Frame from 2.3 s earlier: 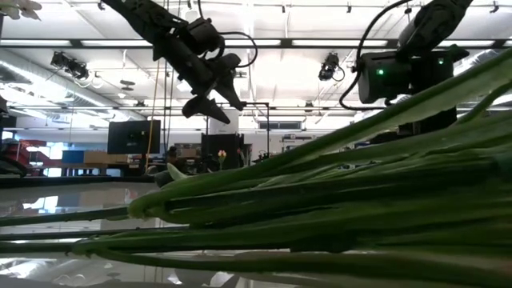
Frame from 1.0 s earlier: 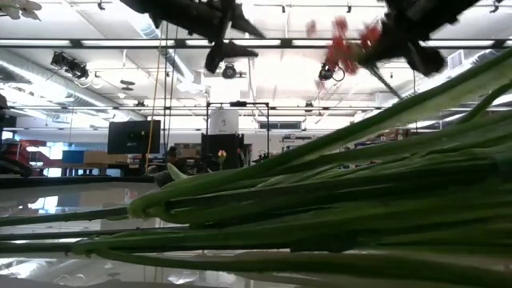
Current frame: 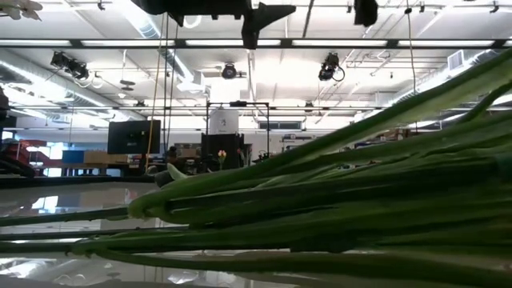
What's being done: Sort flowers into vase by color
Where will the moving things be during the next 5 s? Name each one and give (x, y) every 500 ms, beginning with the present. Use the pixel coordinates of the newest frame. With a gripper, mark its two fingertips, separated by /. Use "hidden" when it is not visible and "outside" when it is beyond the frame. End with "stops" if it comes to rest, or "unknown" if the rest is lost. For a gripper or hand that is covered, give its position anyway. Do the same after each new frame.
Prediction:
red flower with green stem: (309, 16) hidden hidden hidden hidden hidden hidden (355, 9) (369, 4) hidden hidden
robot's left gripper: (296, 7)/outside outside outside outside outside outside outside outside outside outside outside

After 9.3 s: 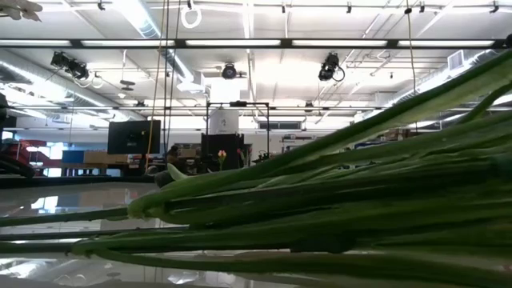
robot's right gripper: outside outside outside outside outside outside (447, 77)/(441, 71) outside/(392, 5) outside (327, 32)/(342, 49) (335, 107)/(355, 117)

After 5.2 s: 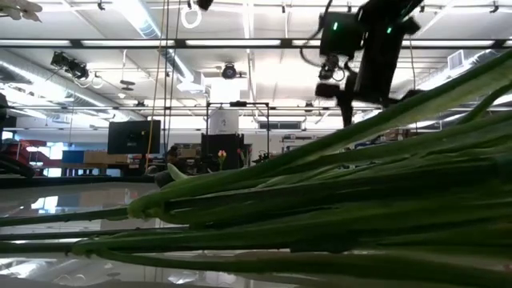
flower with long thin stem: hidden hidden hidden hidden hidden (323, 85) (313, 15) (311, 10) (310, 6) (301, 6) (300, 13)
robot's left gripper: outside (224, 42)/(233, 30) (219, 46)/(229, 36) (223, 44)/(232, 34) (223, 44)/(232, 34) (244, 38)/(250, 25) (292, 7)/outside outside outside outside outside
robot's right gripper: (349, 141)/(371, 145) (368, 174)/(389, 174) (369, 187)/(387, 186) (371, 186)/(373, 186) (356, 165)/(357, 165) (315, 80)/(315, 81) outside outside outside outside outside

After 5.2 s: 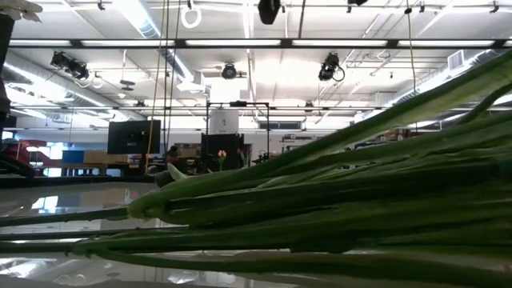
flower with long thin stem: (302, 16) (332, 26) (369, 28) (414, 25) (469, 21) hidden hidden hidden hidden hidden hidden

